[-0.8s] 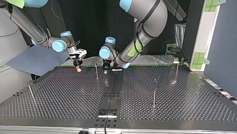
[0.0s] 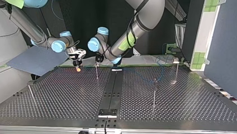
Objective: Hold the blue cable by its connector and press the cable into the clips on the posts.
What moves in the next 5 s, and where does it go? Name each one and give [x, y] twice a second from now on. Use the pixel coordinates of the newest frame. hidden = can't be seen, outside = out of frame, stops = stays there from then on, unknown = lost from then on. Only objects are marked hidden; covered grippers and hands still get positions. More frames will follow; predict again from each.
robot's left gripper: [99, 64] [99, 59] [97, 60] [97, 60] [97, 60] [100, 64] [106, 70] [108, 70] [111, 69] [115, 65] [122, 58]

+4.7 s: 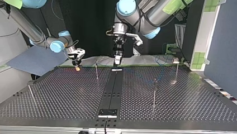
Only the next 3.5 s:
robot's left gripper: [117, 63] [125, 55] [129, 47] [132, 41] stops

